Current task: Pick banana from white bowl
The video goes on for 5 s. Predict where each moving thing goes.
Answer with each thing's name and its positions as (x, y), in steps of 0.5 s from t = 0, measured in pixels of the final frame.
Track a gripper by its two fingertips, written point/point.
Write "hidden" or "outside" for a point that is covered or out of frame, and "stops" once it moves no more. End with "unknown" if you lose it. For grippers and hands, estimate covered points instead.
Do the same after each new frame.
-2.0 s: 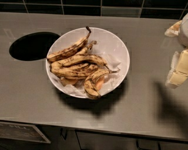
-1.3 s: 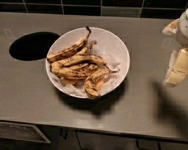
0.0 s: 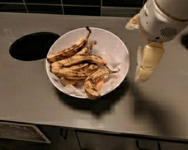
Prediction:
robot gripper: (127, 28)/(139, 81) (113, 25)/(128, 81) (98, 30)/(117, 82) (96, 30)/(116, 83) (90, 32)/(109, 83) (80, 40)/(98, 83) (73, 44)/(91, 84) (67, 46)/(84, 84) (70, 51)/(79, 81) (73, 53)/(80, 80) (76, 54)/(81, 79)

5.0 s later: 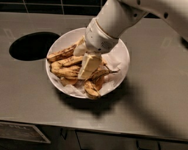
brown-streaked ripe banana: (74, 72) (74, 72) (74, 72) (74, 72) (74, 72) (74, 72) (74, 72) (73, 69) (73, 67) (67, 62) (61, 58)
long spotted banana: (79, 60) (79, 60) (79, 60) (79, 60) (79, 61) (79, 61) (79, 61) (78, 61) (77, 62) (72, 62) (67, 62)
curved spotted banana: (93, 82) (93, 82) (93, 82) (93, 82) (93, 82) (93, 82) (93, 82) (93, 86) (93, 89) (93, 88) (92, 88)
robot gripper: (76, 54)/(81, 79) (74, 57)/(79, 79) (74, 63)/(78, 78) (73, 64)/(76, 79) (70, 67)/(74, 81) (69, 67)/(72, 79) (69, 67)/(71, 79) (69, 63)/(71, 75) (68, 59)/(71, 72) (65, 56)/(68, 69) (61, 54)/(65, 66)

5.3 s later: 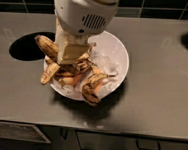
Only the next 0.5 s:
brown-streaked ripe banana: (57, 55) (65, 41)
robot gripper: (59, 52)/(63, 64) (68, 35)/(71, 49)

